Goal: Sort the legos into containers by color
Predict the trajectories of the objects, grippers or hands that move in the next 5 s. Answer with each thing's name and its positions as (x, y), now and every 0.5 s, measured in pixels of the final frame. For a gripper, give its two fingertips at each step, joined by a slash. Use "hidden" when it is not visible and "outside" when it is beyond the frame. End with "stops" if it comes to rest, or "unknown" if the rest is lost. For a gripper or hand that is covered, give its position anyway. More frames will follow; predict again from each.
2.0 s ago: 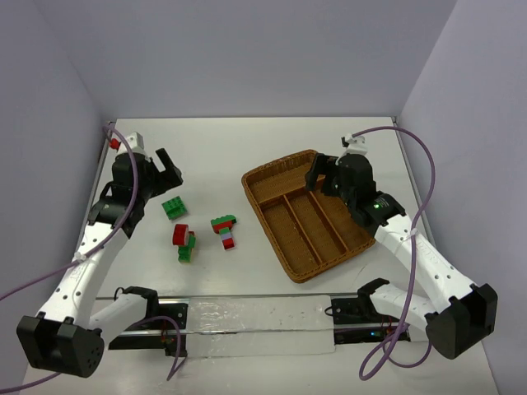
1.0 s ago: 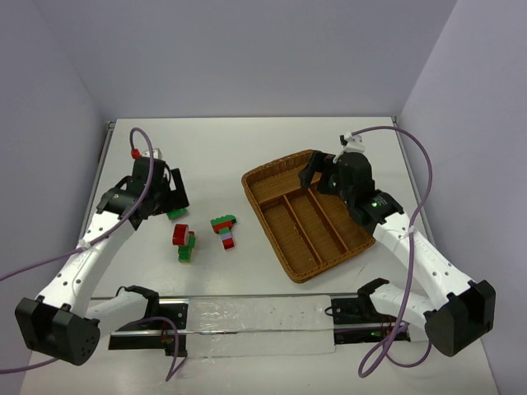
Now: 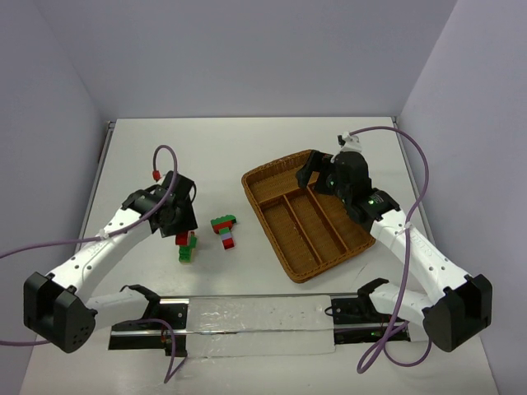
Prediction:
red rounded lego with flower print: (181, 235) (180, 235) (178, 237) (184, 227) (198, 205) (211, 182) (221, 182) (220, 183) (217, 182) (195, 177) (159, 181)
purple and green lego pair: (188, 240) (187, 241) (185, 243) (192, 232) (210, 208) (227, 183) (237, 184) (237, 185) (234, 184) (212, 178) (174, 178)
yellow, red and green lego stack: (188, 248) (187, 248) (186, 249) (196, 238) (218, 211) (240, 185) (255, 186) (255, 188) (253, 187) (244, 182) (214, 170)
robot's left gripper: (177, 232)/(192, 228) (173, 236)/(191, 230) (171, 239)/(186, 235) (180, 225)/(189, 222) (209, 186)/(217, 185) (212, 179)/(218, 178) (220, 180)/(222, 182) (221, 181)/(222, 183) (220, 181)/(222, 183) (197, 176)/(201, 176) (157, 184)/(163, 178)
robot's right gripper: (297, 173)/(323, 178) (297, 173)/(322, 179) (296, 174)/(321, 179) (295, 175)/(320, 179) (274, 182)/(294, 179) (267, 196)/(280, 188) (258, 191)/(265, 183) (256, 188)/(255, 182) (250, 187)/(249, 185) (244, 183)/(246, 182) (207, 169)/(215, 167)

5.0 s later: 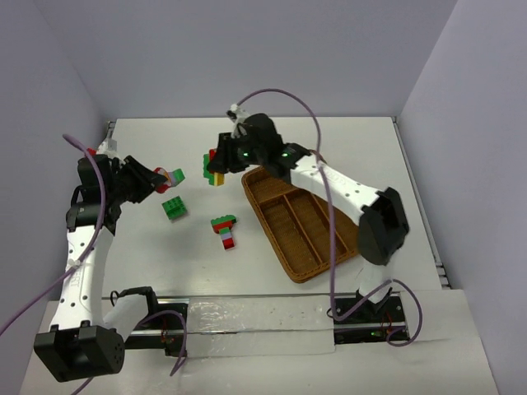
red rounded lego with flower print: (161, 179) (144, 197) (152, 197) (170, 193) (186, 194) (189, 196) (188, 196) (174, 188) (151, 188) (151, 188) (166, 185)
purple and green lego pair: (175, 177) (156, 195) (165, 195) (184, 193) (202, 195) (204, 197) (204, 197) (204, 204) hidden hidden (198, 231)
yellow, red and green lego stack: (214, 168) (211, 193) (205, 197) (205, 197) (205, 197) hidden hidden hidden hidden hidden (205, 197)
robot's left gripper: (159, 183)/(165, 178) (142, 201)/(149, 194) (149, 200)/(155, 194) (166, 198)/(172, 194) (185, 196)/(190, 192) (190, 198)/(195, 195) (189, 198)/(194, 195) (175, 191)/(181, 188) (143, 191)/(151, 185) (140, 193)/(148, 187) (162, 187)/(169, 182)
robot's right gripper: (209, 168)/(217, 166) (204, 194)/(212, 192) (192, 202)/(211, 195) (209, 182)/(224, 170) (219, 214)/(225, 190) (198, 206)/(203, 180) (194, 209)/(197, 188) (197, 208)/(199, 197) (183, 217)/(188, 208) (191, 235)/(200, 225) (196, 215)/(210, 200)

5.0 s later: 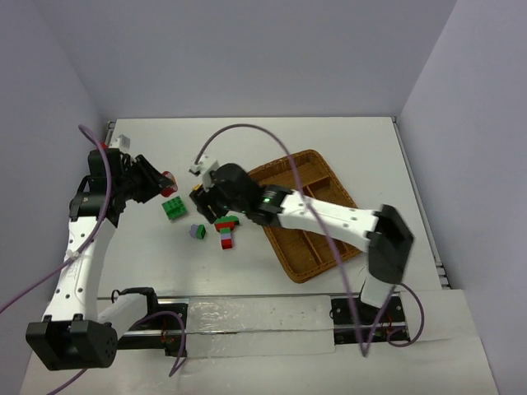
red rounded lego with flower print: (167, 184) (190, 180) (195, 183) (197, 186) (198, 188) (208, 184) (263, 164) (296, 165) (295, 173) (286, 177) (286, 177)
robot's left gripper: (165, 186)/(171, 181) (189, 181)/(194, 178) (196, 183)/(199, 184) (198, 185)/(201, 186) (199, 186)/(201, 187) (195, 184)/(205, 186) (186, 181)/(200, 179) (183, 180)/(199, 177) (182, 182)/(198, 178) (169, 178)/(188, 169) (160, 184)/(180, 169)
robot's right gripper: (198, 210)/(211, 195) (215, 208)/(227, 193) (218, 188)/(222, 178) (204, 178)/(206, 170) (196, 180)/(197, 175) (200, 179)/(201, 176) (263, 154)/(271, 153) (307, 157)/(316, 158) (299, 161)/(321, 164) (255, 187)/(279, 181) (224, 231)/(248, 223)

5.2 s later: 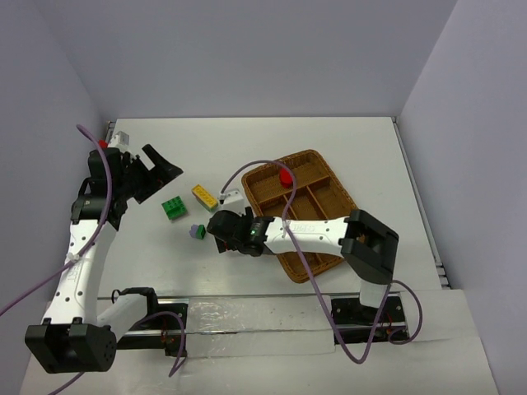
curved red and green lego pair: hidden hidden hidden hidden hidden (208, 216) (207, 214) (202, 207) (195, 197) (190, 194) (190, 195)
small green lego brick: hidden hidden hidden hidden hidden (213, 224) (211, 223) (207, 216) (202, 206) (197, 204) (196, 205)
small purple lego brick: hidden hidden hidden hidden hidden (216, 230) (214, 229) (210, 222) (206, 212) (202, 210) (200, 212)
small red lego brick: (226, 244) hidden hidden hidden hidden hidden hidden hidden hidden (206, 216) (205, 217)
robot's left gripper: (161, 185)/(180, 170) (161, 186)/(181, 171) (161, 186)/(181, 170) (164, 184)/(183, 169) (182, 198)/(198, 183) (199, 213)/(210, 199) (206, 217)/(211, 208) (203, 210)/(206, 206) (195, 199)/(199, 194) (190, 196)/(195, 192) (190, 198)/(194, 193)
robot's right gripper: (223, 239)/(244, 232) (216, 243)/(234, 237) (218, 243)/(231, 239) (224, 243)/(234, 239) (222, 233)/(232, 227) (216, 235)/(225, 229) (215, 235)/(224, 229) (206, 237)/(227, 223) (211, 229)/(235, 214) (212, 233)/(234, 216) (204, 234)/(226, 216)

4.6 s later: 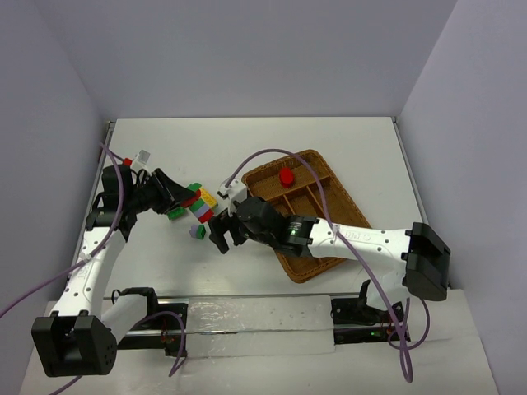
curved red and green lego pair: (190, 195) (190, 196) (189, 196) (188, 193) (186, 195) (189, 202) (196, 211) (201, 217) stops
small green lego brick: (197, 205) (196, 205) (195, 206) (211, 201) (230, 193) (237, 190) (236, 192) (234, 194) (233, 196) (230, 192) (218, 184)
small purple lego brick: (201, 211) (200, 212) (199, 212) (214, 209) (233, 200) (240, 197) (239, 198) (237, 201) (236, 203) (232, 199) (222, 191)
small red lego brick: (206, 216) (204, 218) (203, 219) (217, 215) (236, 206) (243, 203) (242, 205) (240, 207) (239, 209) (238, 208) (250, 198)
robot's left gripper: (190, 197)/(194, 193) (189, 198)/(194, 193) (189, 198)/(194, 193) (187, 195)/(192, 190) (186, 193)/(191, 188) (187, 216)/(193, 209) (182, 206)/(196, 190) (215, 196)/(228, 185) (231, 200)/(241, 193) (235, 200)/(240, 197) (216, 183)/(220, 180)
robot's right gripper: (211, 235)/(233, 217) (201, 229)/(220, 212) (200, 224)/(211, 215) (211, 220)/(219, 214) (238, 203)/(247, 198) (243, 206)/(252, 201) (242, 208)/(251, 203) (238, 211)/(246, 205) (237, 212)/(245, 206) (237, 213)/(245, 206) (245, 213)/(253, 207)

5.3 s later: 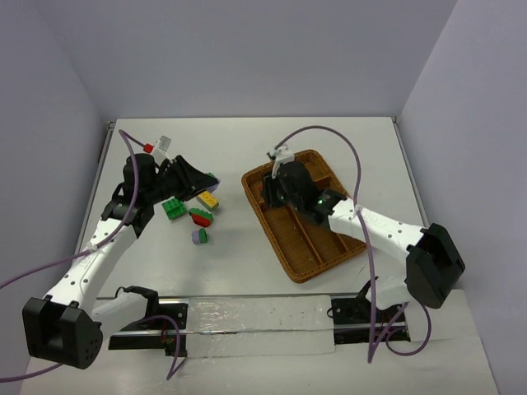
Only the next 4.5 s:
small purple lego brick: (213, 185) (210, 191) (211, 193) (211, 194) (211, 193) (212, 193) (212, 193) (213, 194) (229, 193) (275, 188)
robot's left gripper: (211, 184)/(216, 180) (209, 189)/(213, 185) (209, 191)/(214, 187) (210, 192)/(215, 188) (210, 192)/(215, 188) (209, 192)/(214, 188) (201, 190)/(212, 182) (202, 188)/(207, 184) (196, 187)/(201, 182) (198, 186)/(203, 182)
robot's right gripper: (262, 192)/(272, 189) (267, 170)/(282, 168) (263, 179)/(281, 172) (222, 206)/(239, 186) (209, 202)/(224, 185) (207, 198)/(213, 190) (208, 197)/(214, 189) (208, 196)/(214, 189) (221, 209)/(228, 202) (277, 187)/(286, 185)

